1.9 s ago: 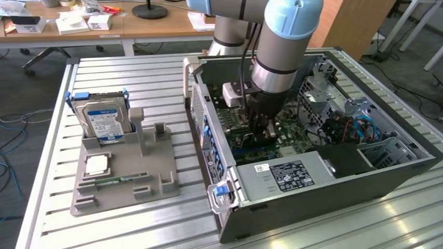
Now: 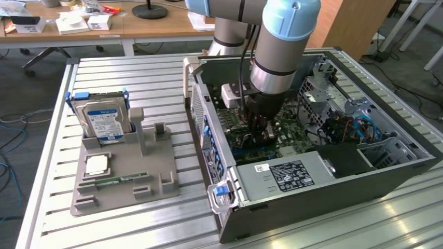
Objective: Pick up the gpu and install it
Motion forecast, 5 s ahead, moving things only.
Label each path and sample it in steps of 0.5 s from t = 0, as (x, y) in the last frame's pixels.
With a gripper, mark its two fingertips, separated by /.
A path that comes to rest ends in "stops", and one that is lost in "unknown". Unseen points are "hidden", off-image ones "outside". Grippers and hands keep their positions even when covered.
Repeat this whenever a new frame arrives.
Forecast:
black robot gripper: (253, 140)/(253, 136) (253, 140)/(253, 136) (253, 140)/(253, 136) (253, 140)/(252, 136) (253, 140)/(252, 135) (253, 141)/(252, 135) (254, 141)/(252, 135) (254, 141)/(252, 133) (255, 137)/(252, 130) (256, 132)/(253, 125) (257, 127)/(254, 120)

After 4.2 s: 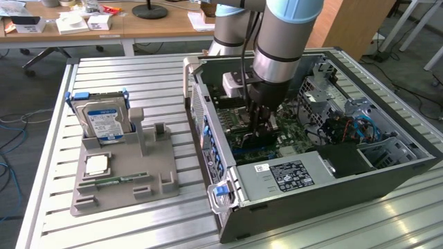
black robot gripper: (255, 136)/(253, 128) (256, 130)/(253, 123) (258, 125)/(255, 118) (259, 121)/(256, 113) (259, 121)/(257, 113) stops

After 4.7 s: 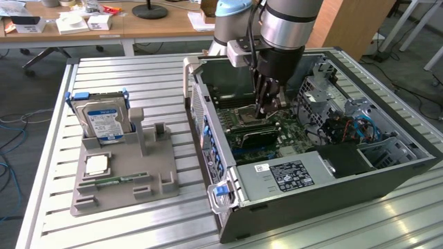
black robot gripper: (258, 118)/(257, 116) (257, 118)/(256, 116) (257, 118)/(256, 116) (256, 120)/(255, 118) (255, 121)/(254, 119) (254, 122)/(254, 120) (254, 122)/(253, 120) (253, 123)/(252, 121) stops

